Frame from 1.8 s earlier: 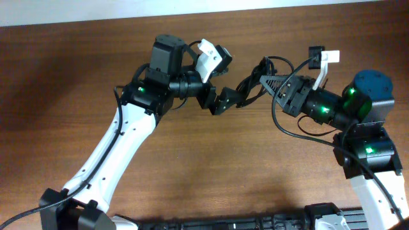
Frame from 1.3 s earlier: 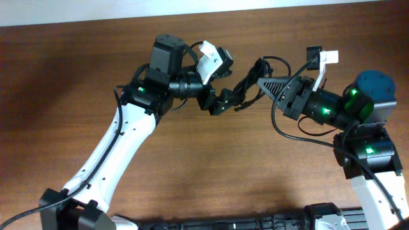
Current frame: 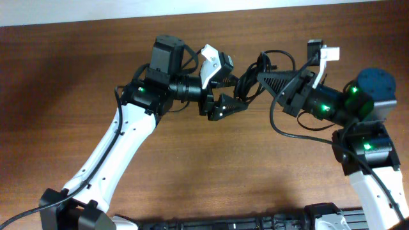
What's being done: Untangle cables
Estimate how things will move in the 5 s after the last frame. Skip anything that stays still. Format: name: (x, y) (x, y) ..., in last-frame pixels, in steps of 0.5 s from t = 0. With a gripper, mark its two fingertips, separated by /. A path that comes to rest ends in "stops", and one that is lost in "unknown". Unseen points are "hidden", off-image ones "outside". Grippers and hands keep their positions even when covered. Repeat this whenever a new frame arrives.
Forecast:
tangled black cable bundle: (254, 77) (253, 75) (251, 80) (251, 79) (250, 77) (250, 74) (253, 73) (254, 72) (237, 60) (247, 59) (255, 61)
robot's left gripper: (241, 84)/(247, 107) (221, 73)/(226, 94) (224, 73)/(234, 94) (228, 71)/(240, 91) (230, 74)/(248, 91) (242, 82)/(253, 94) (255, 89)/(255, 90) (252, 86)/(252, 87) (233, 75)/(233, 75) (248, 74)/(248, 74) (257, 78)/(257, 78)
robot's right gripper: (259, 75)/(259, 75) (256, 77)/(256, 77) (253, 83)/(253, 83) (253, 85)/(253, 85) (252, 85)/(252, 85) (252, 86)/(252, 86) (252, 87)/(252, 87) (253, 89)/(254, 85) (266, 84)/(269, 81) (258, 89)/(263, 83) (250, 87)/(252, 85)

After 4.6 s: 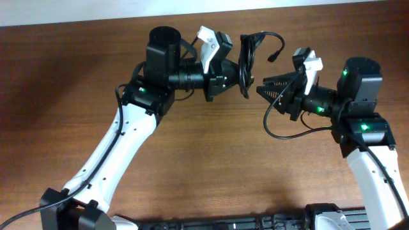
tangled black cable bundle: (251, 59) (256, 61) (253, 63) (251, 64) (246, 66) (235, 63) (237, 65) (243, 66) (252, 66) (252, 68) (252, 70)
robot's left gripper: (250, 75)/(250, 75) (257, 78)/(257, 78) (254, 82)/(254, 82) (253, 81)/(254, 82) (246, 80)/(246, 81) (235, 80)/(235, 80) (238, 84)/(238, 84) (251, 86)/(251, 86) (253, 86)/(253, 86) (257, 86)/(257, 86) (251, 88)/(251, 89)
robot's right gripper: (258, 88)/(263, 82) (251, 86)/(251, 86) (248, 88)/(252, 81) (248, 86)/(248, 86) (247, 87)/(247, 87) (254, 99)/(254, 99) (248, 101)/(252, 87) (249, 97)/(254, 84) (253, 89)/(260, 78) (259, 82)/(259, 82) (255, 87)/(255, 87)

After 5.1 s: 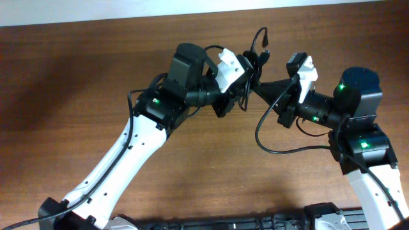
tangled black cable bundle: (252, 70) (249, 63) (244, 59) (230, 55) (201, 40) (200, 57) (216, 71) (226, 79) (229, 79) (233, 78) (235, 78)
robot's left gripper: (250, 88)/(250, 88) (247, 79)/(247, 80) (243, 69)/(243, 69) (228, 60)/(228, 60) (201, 48)/(202, 48) (203, 67)/(203, 68) (221, 87)/(221, 88) (226, 87)/(226, 88) (226, 84)/(226, 85) (232, 86)/(232, 86) (235, 87)/(235, 87)
robot's right gripper: (255, 87)/(255, 87) (254, 92)/(254, 92) (255, 93)/(255, 93) (255, 93)/(255, 93) (250, 105)/(255, 97) (258, 90)/(279, 76) (250, 94)/(267, 77) (245, 102)/(256, 83) (243, 105)/(255, 83) (242, 102)/(254, 80) (244, 97)/(258, 77)

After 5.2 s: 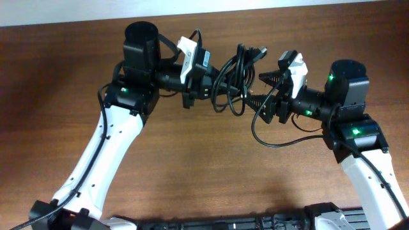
tangled black cable bundle: (236, 77) (236, 76) (236, 75) (243, 74) (250, 74) (248, 72) (242, 67) (240, 76) (243, 80) (249, 87) (251, 82)
robot's left gripper: (238, 88)/(237, 89) (238, 86)/(238, 86) (238, 86)/(238, 86) (246, 90)/(246, 91) (250, 95)/(250, 95) (258, 101)/(258, 102) (251, 88)/(251, 88) (237, 94)/(237, 94) (234, 95)/(234, 95) (243, 106)/(243, 106) (241, 102)/(241, 103)
robot's right gripper: (244, 97)/(259, 77) (244, 99)/(259, 79) (244, 96)/(259, 76) (246, 89)/(263, 69) (250, 74)/(271, 54) (253, 66)/(276, 45) (258, 73)/(281, 56) (274, 77)/(301, 60) (269, 83)/(293, 69) (269, 82)/(292, 73) (269, 85)/(293, 80)

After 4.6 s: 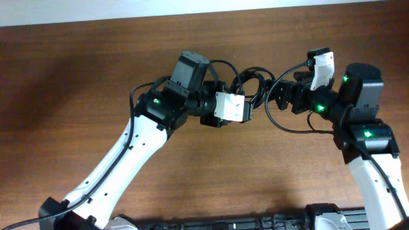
tangled black cable bundle: (251, 88) (251, 81) (251, 74) (250, 65) (252, 58) (264, 64) (269, 73) (269, 75) (269, 73) (264, 76) (249, 72)
robot's left gripper: (243, 105)/(242, 106) (240, 99)/(240, 99) (245, 80)/(245, 80) (239, 86)/(239, 86) (243, 66)/(243, 66) (254, 77)/(254, 77) (257, 81)/(257, 81) (260, 82)/(260, 82) (258, 79)/(258, 79) (257, 78)/(257, 78) (237, 74)/(237, 74)
robot's right gripper: (269, 82)/(293, 75) (269, 87)/(293, 82) (267, 98)/(289, 94) (271, 82)/(295, 83) (285, 77)/(305, 85) (291, 72)/(310, 81) (291, 72)/(311, 82) (297, 75)/(321, 84) (294, 77)/(319, 86) (296, 78)/(323, 80) (290, 88)/(319, 81)

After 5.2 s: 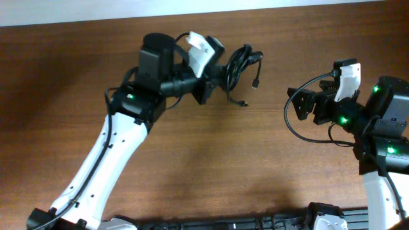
tangled black cable bundle: (240, 69) (251, 89) (250, 91) (258, 97) (263, 103) (264, 103) (252, 90) (238, 82) (250, 81) (256, 83) (260, 86)
robot's left gripper: (231, 73)/(231, 73) (239, 87)/(239, 87) (236, 90)/(236, 90) (246, 94)/(246, 94) (257, 108)/(257, 108) (259, 108)/(259, 108) (241, 93)/(241, 93) (226, 81)/(226, 81) (237, 87)/(237, 87) (250, 89)/(250, 89) (262, 101)/(262, 101)
robot's right gripper: (289, 91)/(318, 84) (282, 98)/(304, 83) (290, 88)/(317, 73) (283, 89)/(307, 73) (286, 78)/(311, 62) (297, 69)/(325, 65) (301, 76)/(330, 77) (297, 81)/(324, 82) (280, 89)/(299, 77) (281, 86)/(297, 77) (282, 83)/(298, 77)

